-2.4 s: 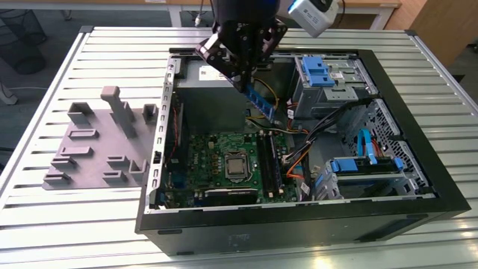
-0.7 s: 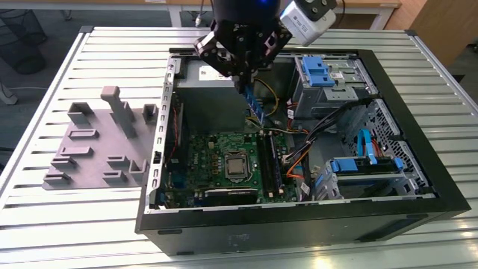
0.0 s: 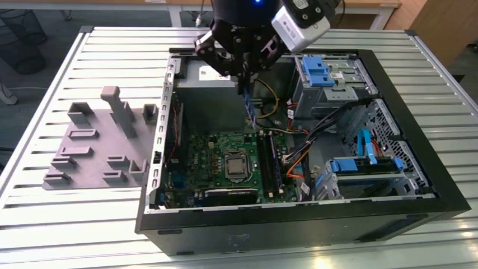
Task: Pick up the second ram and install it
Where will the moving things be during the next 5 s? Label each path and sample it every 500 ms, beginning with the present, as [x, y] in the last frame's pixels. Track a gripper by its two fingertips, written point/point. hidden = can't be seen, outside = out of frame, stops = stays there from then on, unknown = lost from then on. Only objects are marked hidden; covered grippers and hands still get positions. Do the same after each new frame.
blue RAM stick: [246, 96] [245, 97] [244, 97] [243, 97] [245, 98] [250, 99] [254, 100] [259, 101] [263, 103] [267, 104] [268, 104]
gripper: [242, 91]/[240, 92] [242, 92]/[240, 92] [242, 93]/[240, 93] [242, 93]/[240, 94] [242, 94]/[240, 94] [249, 95]/[246, 95] [252, 97]/[250, 97] [258, 98]/[255, 98] [261, 98]/[258, 98] [266, 100]/[263, 100] [265, 101]/[263, 101]

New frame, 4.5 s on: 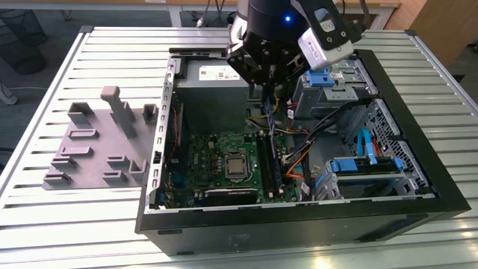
blue RAM stick: [267, 104] [268, 104] [269, 105] [269, 106] [270, 106] [270, 108] [271, 111] [272, 113] [273, 115] [272, 119] [272, 123]
gripper: [266, 100]/[263, 100] [265, 101]/[263, 101] [265, 101]/[263, 101] [265, 101]/[263, 101] [267, 102]/[264, 102] [271, 103]/[268, 103] [271, 103]/[268, 103] [270, 105]/[268, 105] [270, 110]/[267, 110] [270, 115]/[267, 116] [269, 119]/[267, 119]

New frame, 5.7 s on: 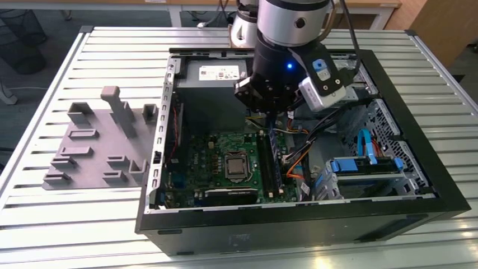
blue RAM stick: [271, 129] [271, 134] [270, 139] [270, 142] [270, 145] [270, 146] [270, 148] [270, 150] [270, 153] stops
gripper: [269, 123]/[266, 123] [268, 127]/[266, 127] [268, 131]/[265, 132] [267, 135]/[265, 135] [267, 137]/[265, 137] [268, 139]/[266, 139] [268, 142]/[266, 142] [268, 145]/[266, 145] [267, 148]/[265, 148] stops

